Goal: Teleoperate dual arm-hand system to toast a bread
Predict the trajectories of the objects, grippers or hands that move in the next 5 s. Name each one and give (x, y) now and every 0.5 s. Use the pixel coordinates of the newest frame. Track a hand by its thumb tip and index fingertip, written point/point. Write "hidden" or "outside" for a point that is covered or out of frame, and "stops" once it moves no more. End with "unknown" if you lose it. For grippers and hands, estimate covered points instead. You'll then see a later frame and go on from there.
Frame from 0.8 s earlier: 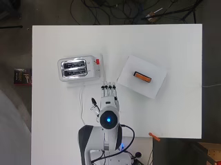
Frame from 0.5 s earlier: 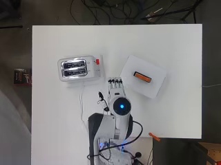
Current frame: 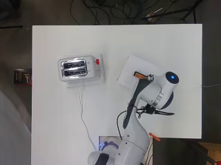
slice of bread: (143, 77) (143, 77) (139, 74) (126, 71) (81, 65) (72, 64) (72, 64) stops
five-fingered robot hand: (139, 86)/(148, 76) (136, 82)/(146, 75) (137, 79)/(142, 73) (128, 76)/(131, 70) (85, 68)/(84, 62) (69, 71)/(69, 55) (93, 65)/(102, 48) (99, 63)/(108, 51) (98, 62)/(105, 55) (99, 63)/(108, 57) (101, 63)/(110, 57)

